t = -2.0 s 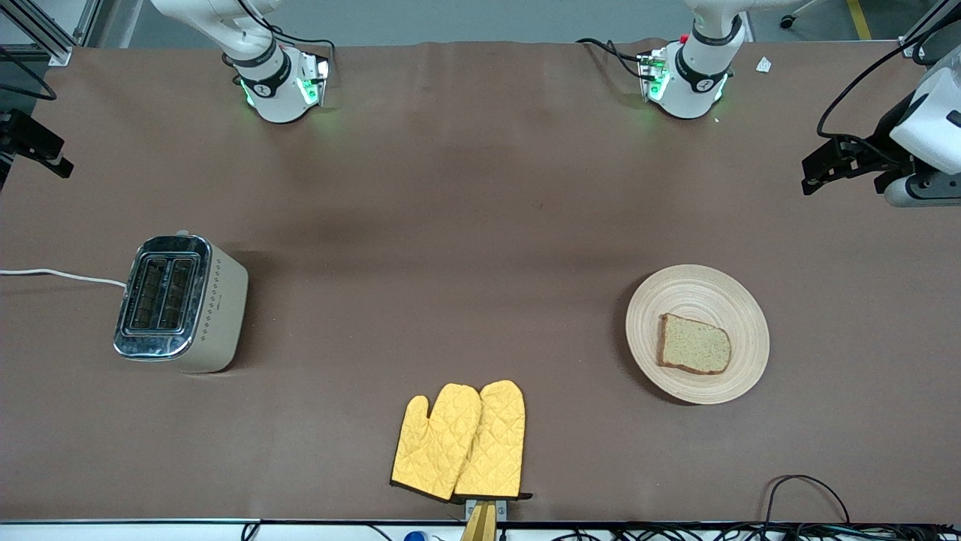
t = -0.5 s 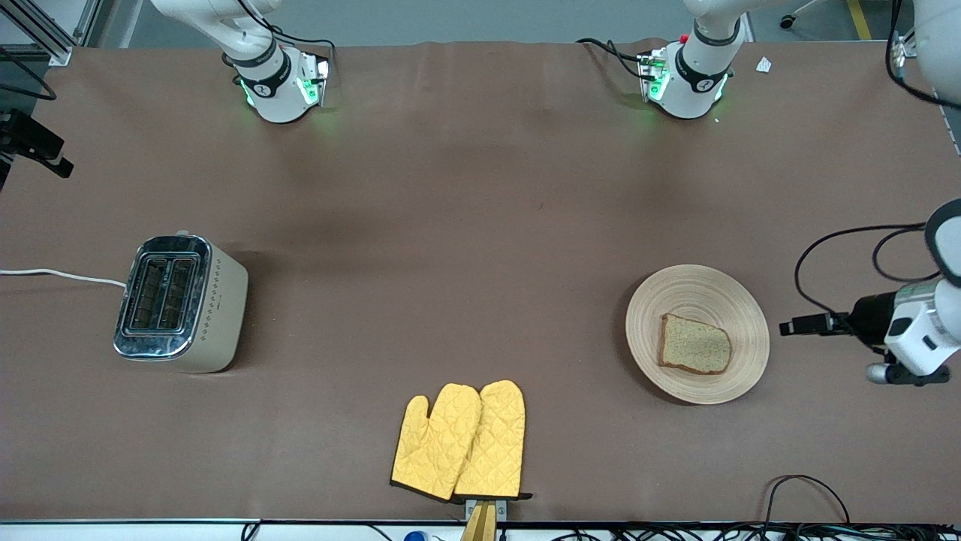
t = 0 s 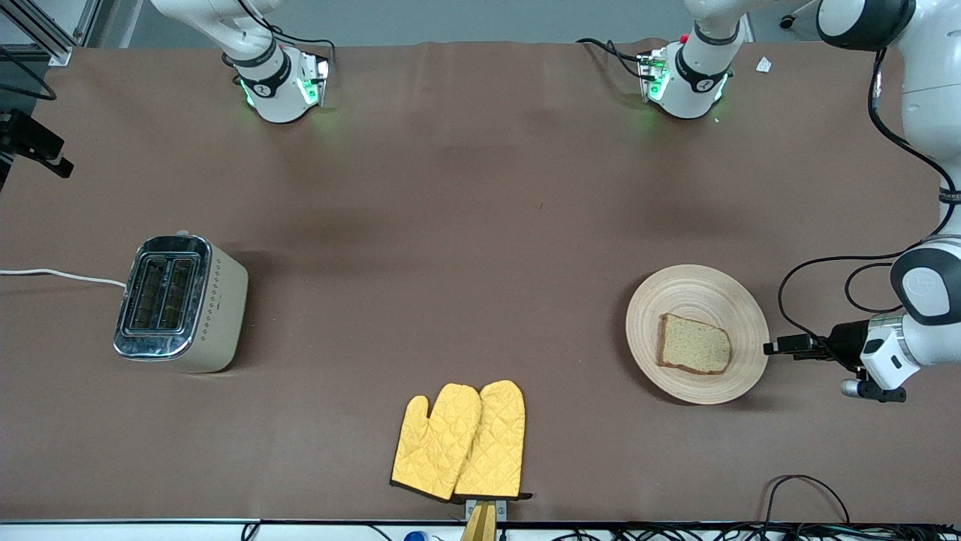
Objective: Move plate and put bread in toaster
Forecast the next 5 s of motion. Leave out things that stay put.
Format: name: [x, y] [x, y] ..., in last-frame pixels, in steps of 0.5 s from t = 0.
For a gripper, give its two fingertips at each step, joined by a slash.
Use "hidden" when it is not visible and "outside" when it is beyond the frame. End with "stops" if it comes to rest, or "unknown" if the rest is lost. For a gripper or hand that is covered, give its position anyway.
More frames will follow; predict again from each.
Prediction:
round wooden plate: [697, 334] [697, 334] [696, 334] [683, 331] [611, 318] [520, 312] [473, 304] [443, 296] stops
slice of bread: [694, 344] [694, 344] [693, 344] [679, 342] [606, 328] [514, 322] [469, 314] [440, 307] stops
robot's left gripper: [766, 351]/[793, 356] [771, 350]/[791, 355] [758, 340]/[768, 343] [745, 330]/[747, 331] [682, 326]/[683, 327] [584, 320]/[586, 321] [509, 304]/[511, 305] [499, 293]/[504, 296] [527, 319]/[546, 324] [604, 357]/[625, 358] [659, 366]/[690, 365]
robot's right gripper: outside/[66, 172] outside/[66, 172] outside/[66, 172] outside/[66, 172] outside/[67, 172] outside/[67, 172] [1, 172]/[68, 176] [77, 208]/[134, 207] [203, 248]/[251, 254] [345, 282]/[386, 293] [386, 303]/[424, 312]

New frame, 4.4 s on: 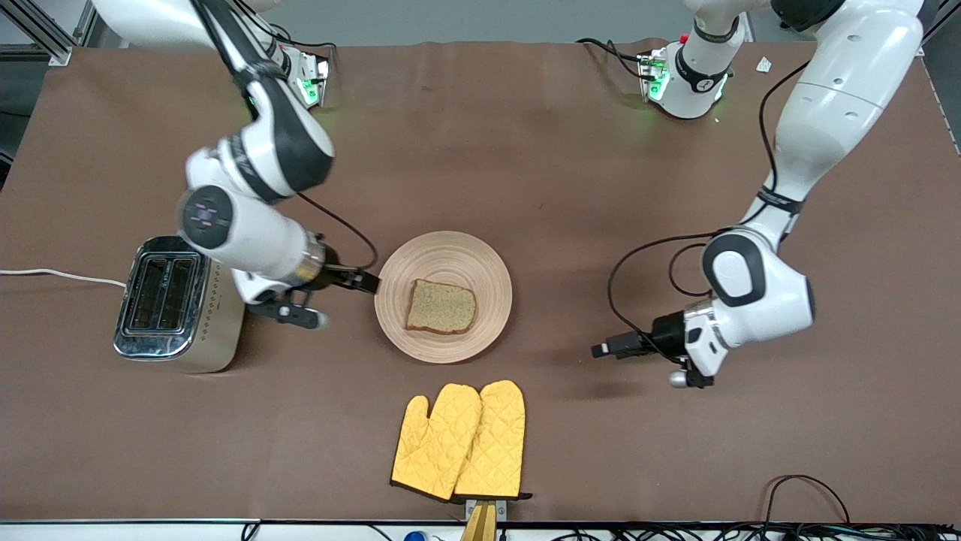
slice of bread: [440, 307] [439, 307] [439, 307] [433, 307] [386, 303] [294, 280] hidden hidden hidden hidden hidden
robot's left gripper: [592, 353]/[614, 355] [654, 369]/[683, 369] [684, 333]/[727, 329] [732, 256]/[790, 253] [772, 190]/[839, 185] [783, 177]/[851, 173] [789, 177]/[856, 172] [791, 178]/[857, 173] [798, 178]/[864, 174] stops
robot's right gripper: [327, 278]/[370, 289] [384, 300]/[422, 309] [398, 309]/[420, 313] [410, 310]/[413, 310] [371, 304]/[372, 304] [231, 276]/[233, 276] [112, 276]/[115, 275] [90, 287]/[92, 287] [126, 298]/[128, 298] [160, 292]/[190, 295] [86, 259]/[146, 261]

